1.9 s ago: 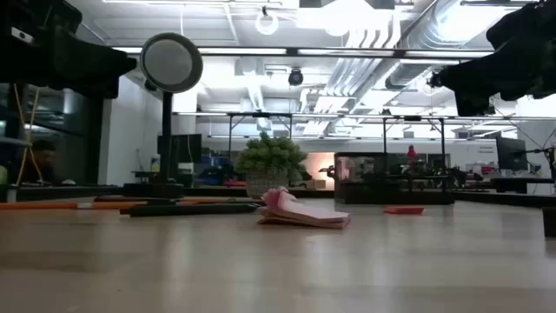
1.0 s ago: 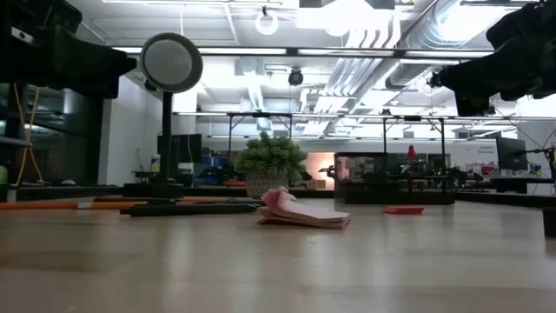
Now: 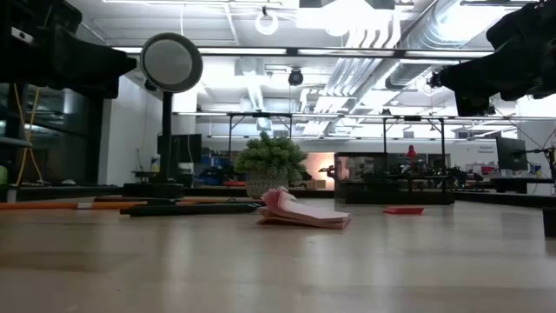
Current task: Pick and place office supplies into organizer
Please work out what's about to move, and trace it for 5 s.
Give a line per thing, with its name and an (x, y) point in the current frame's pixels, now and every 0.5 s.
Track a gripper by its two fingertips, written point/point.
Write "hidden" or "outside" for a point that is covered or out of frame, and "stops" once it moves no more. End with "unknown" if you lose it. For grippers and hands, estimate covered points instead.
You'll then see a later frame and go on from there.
robot's left gripper: (136, 64)/(128, 59) (136, 63)/(128, 59) (136, 64)/(128, 59) (136, 64)/(128, 59) (136, 63)/(128, 59) (136, 64)/(128, 59) (136, 63)/(128, 58) (138, 65)/(131, 60) (140, 65)/(134, 61) (141, 65)/(135, 65) (139, 31)/(134, 28)
robot's right gripper: (447, 75)/(439, 81) (447, 74)/(439, 81) (447, 75)/(439, 81) (447, 75)/(439, 81) (447, 75)/(439, 81) (447, 75)/(439, 80) (447, 75)/(439, 80) (447, 74)/(439, 80) (448, 75)/(439, 80) (449, 74)/(441, 79) (450, 18)/(441, 25)

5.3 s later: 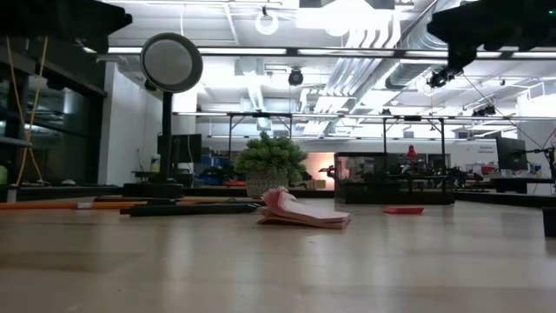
black binder clip: (553, 221) (553, 221) (553, 221) (553, 221) (553, 221) (553, 221) (553, 221) (553, 221) (553, 221) (553, 221) (517, 195)
robot's left gripper: (133, 20)/(127, 15) (144, 52)/(137, 49) (149, 84)/(137, 81) (164, 47)/(152, 46) (174, 31)/(165, 30) (177, 19)/(168, 19) (179, 22)/(170, 23) (178, 26)/(169, 26) stops
robot's right gripper: (430, 18)/(424, 26) (430, 34)/(422, 44) (501, 44)/(488, 58) outside outside/(554, 92) outside outside outside/(548, 176) (554, 155)/(539, 174) outside outside

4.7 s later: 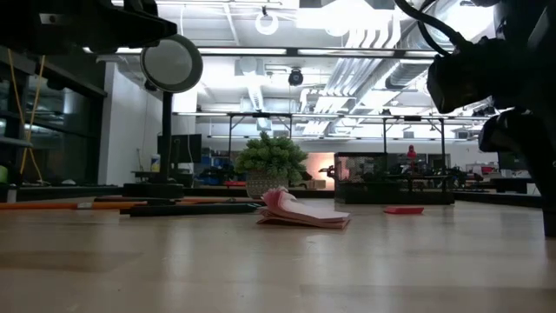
black binder clip: (553, 221) (494, 178) (435, 136) (395, 122) (372, 128) (370, 132) (367, 132) (368, 138) (373, 152) (378, 167) (374, 175)
robot's left gripper: (178, 28)/(169, 29) (178, 28)/(169, 29) (178, 28)/(169, 29) (177, 28)/(169, 29) (178, 27)/(170, 28) (189, 47)/(185, 44) (195, 25)/(193, 21) (188, 66)/(190, 61) stops
robot's right gripper: outside outside (466, 143)/(465, 143) (389, 110)/(389, 110) (376, 121)/(376, 121) (370, 125)/(370, 125) (368, 125)/(368, 125) (367, 125)/(367, 125) (373, 148)/(373, 148) (381, 160)/(381, 160) (372, 158)/(371, 158)

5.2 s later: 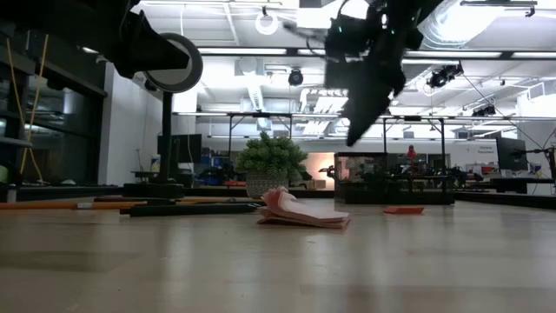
robot's left gripper: (189, 64)/(190, 61) (183, 79)/(182, 78) (182, 83)/(180, 82) (182, 83)/(181, 81) (176, 93)/(174, 92) stops
robot's right gripper: (349, 145)/(347, 147) (292, 99)/(288, 103) (263, 160)/(259, 161) (234, 143)/(231, 144) (211, 181)/(209, 179) (208, 199)/(206, 196) (213, 202)/(211, 200) (212, 201)/(210, 198) (210, 200)/(209, 198) (211, 200)/(210, 197) (219, 206)/(217, 203)

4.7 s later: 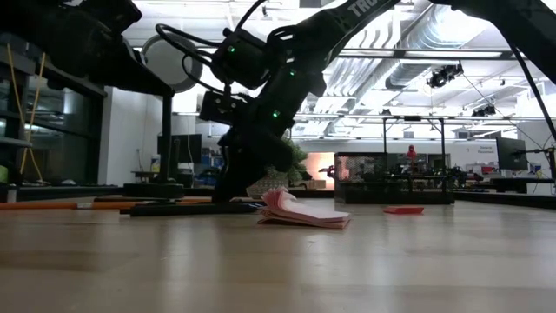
small clip: (237, 200) (240, 201) (242, 187) (285, 143) (337, 130) (358, 148) (372, 171) (372, 176) hidden hidden hidden
robot's right gripper: (216, 202)/(214, 200) (224, 211)/(223, 210) (227, 206)/(227, 206) (277, 137)/(277, 137) (333, 115)/(333, 115) (369, 163)/(369, 163) (370, 168)/(370, 168) (372, 168)/(370, 167) (378, 168)/(374, 167) (390, 163)/(380, 164) (400, 181)/(388, 183)

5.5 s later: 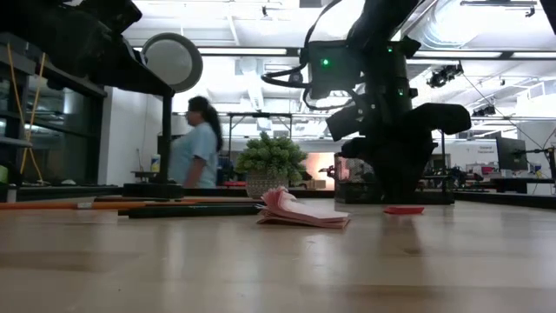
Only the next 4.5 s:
red eraser: (404, 210) (404, 210) (405, 210) (407, 210) (401, 190) (383, 177) (374, 177) (368, 187) (365, 192) (364, 193)
robot's right gripper: (407, 203)/(395, 203) (399, 204)/(388, 204) (404, 218)/(393, 218) (412, 216)/(405, 216) (399, 190)/(394, 188) (375, 178)/(371, 175) (373, 180)/(370, 177) (368, 180)/(363, 176) (369, 181)/(361, 173) (356, 163)/(350, 156)

